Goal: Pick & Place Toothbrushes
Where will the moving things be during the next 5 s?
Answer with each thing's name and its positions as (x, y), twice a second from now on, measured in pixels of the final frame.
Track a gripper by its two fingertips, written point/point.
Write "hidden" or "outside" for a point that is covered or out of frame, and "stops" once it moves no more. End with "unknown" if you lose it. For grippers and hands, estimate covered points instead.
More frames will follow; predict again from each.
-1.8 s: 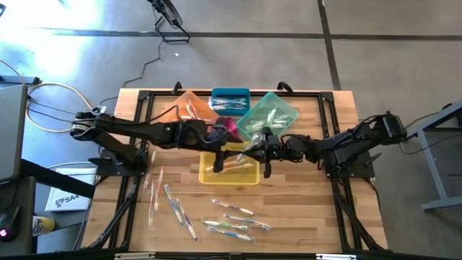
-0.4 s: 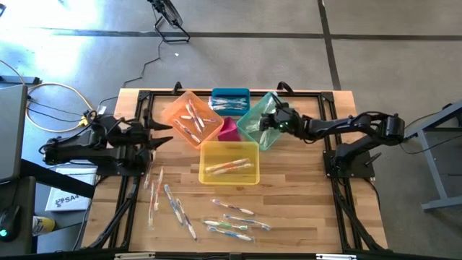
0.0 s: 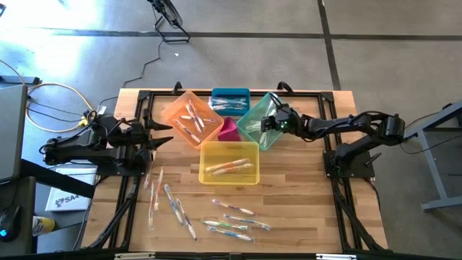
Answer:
robot's right gripper: (263, 118)/(265, 118) (262, 118)/(266, 118) (247, 127)/(248, 125) (244, 140)/(244, 138) (244, 141)/(244, 139) (241, 137)/(241, 136) (238, 152)/(238, 152) (239, 172)/(239, 172) (236, 184)/(236, 184) (241, 203)/(241, 203) (241, 209)/(242, 205)

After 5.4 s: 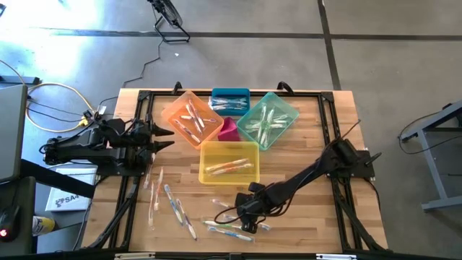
robot's right gripper: (244, 215)/(245, 209) (244, 212)/(245, 207) (246, 211)/(248, 206) (243, 205)/(245, 200) (240, 208)/(241, 205) (241, 206)/(241, 206) (241, 206)/(241, 205) (241, 206)/(241, 205) (240, 210)/(241, 210) stops

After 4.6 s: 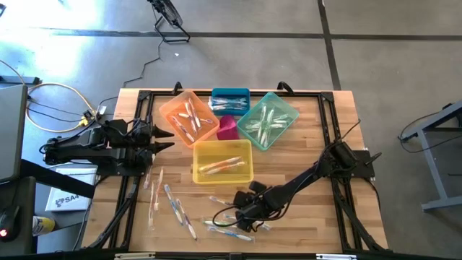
purple wrapped toothbrush: (231, 204) (230, 204) (228, 203) (230, 197) (229, 196) (224, 182) (231, 148) (236, 123) (232, 106) (223, 126) (222, 127)
robot's left gripper: (174, 135)/(175, 142) (174, 135)/(175, 142) (174, 135)/(175, 142) (174, 135)/(175, 142) (174, 135)/(175, 142) (175, 134)/(175, 142) (175, 133)/(175, 140) (174, 128)/(175, 135) (182, 121)/(184, 129) (203, 120)/(205, 128) (208, 127)/(208, 136)
robot's right gripper: (241, 210)/(244, 205) (242, 211)/(245, 205) (245, 209)/(248, 204) (246, 207)/(246, 206) (245, 207)/(245, 207) (242, 187)/(243, 187) (246, 146)/(246, 146) (253, 128)/(253, 128) (245, 116)/(245, 115) (234, 132)/(234, 131) (234, 137)/(234, 136)

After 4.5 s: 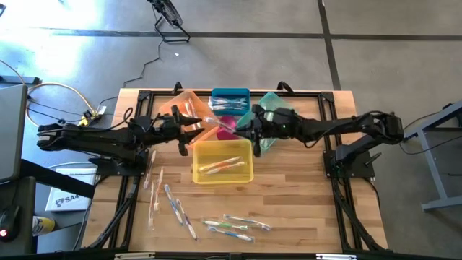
purple wrapped toothbrush: (223, 126) (222, 127) (221, 129) (219, 131) (219, 131) (219, 131) (219, 131) (220, 131) (218, 127) (205, 108) (195, 110)
robot's left gripper: (203, 120)/(205, 128) (208, 127)/(208, 136) (215, 125)/(216, 134) (222, 127)/(223, 136) (223, 128)/(223, 137) (223, 129)/(223, 135) (223, 131)/(223, 132) (223, 131)/(223, 133) (220, 125)/(220, 126) (202, 104)/(203, 105) (194, 102)/(195, 103)
robot's right gripper: (234, 132)/(234, 131) (234, 137)/(234, 136) (234, 137)/(234, 136) (234, 138)/(234, 138) (234, 138)/(234, 137) (234, 138)/(234, 137) (234, 138)/(234, 137) (234, 141)/(234, 137) (237, 144)/(239, 131) (245, 140)/(248, 127) (247, 141)/(249, 129)

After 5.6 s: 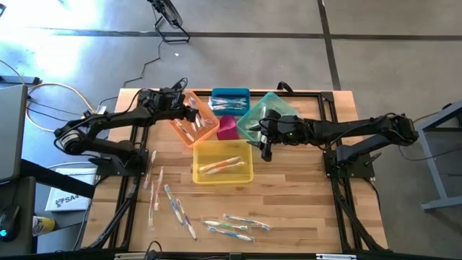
robot's left gripper: (197, 110)/(198, 111) (195, 111)/(198, 112) (196, 107)/(200, 109) (199, 111)/(203, 114) (207, 117)/(207, 118) (207, 119)/(208, 120) (208, 119)/(208, 120) (208, 120)/(208, 121) (200, 139)/(200, 139) (198, 160)/(198, 160) (198, 163)/(198, 163)
robot's right gripper: (248, 141)/(250, 130) (248, 141)/(250, 130) (248, 141)/(250, 130) (248, 141)/(250, 130) (247, 138)/(249, 131) (248, 135)/(248, 135) (247, 133)/(247, 133) (247, 129)/(247, 129) (256, 146)/(256, 145) (257, 174)/(257, 174) (254, 197)/(254, 197)

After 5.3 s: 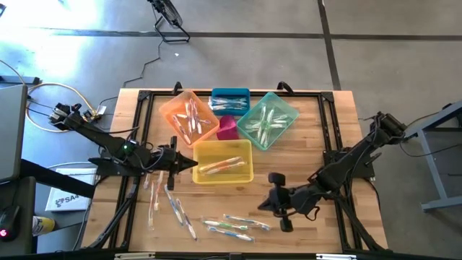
blue wrapped toothbrush: (247, 221) (247, 221) (247, 221) (247, 221) (247, 221) (246, 220) (244, 217) (244, 214) (245, 209) (243, 211) (238, 191)
robot's left gripper: (198, 163)/(198, 163) (198, 164)/(198, 164) (198, 164)/(198, 164) (197, 164)/(197, 164) (197, 165)/(197, 165) (196, 165)/(196, 165) (196, 165)/(196, 165) (196, 165)/(196, 165) (196, 165)/(196, 165) (198, 163)/(198, 163) (193, 153)/(193, 153)
robot's right gripper: (259, 208)/(259, 208) (261, 211)/(260, 207) (260, 219)/(260, 209) (261, 228)/(261, 219) (260, 227)/(261, 218) (260, 225)/(262, 216) (258, 216)/(260, 207) (258, 211)/(260, 203) (260, 208)/(260, 208) (260, 212)/(260, 211) (256, 193)/(256, 193)

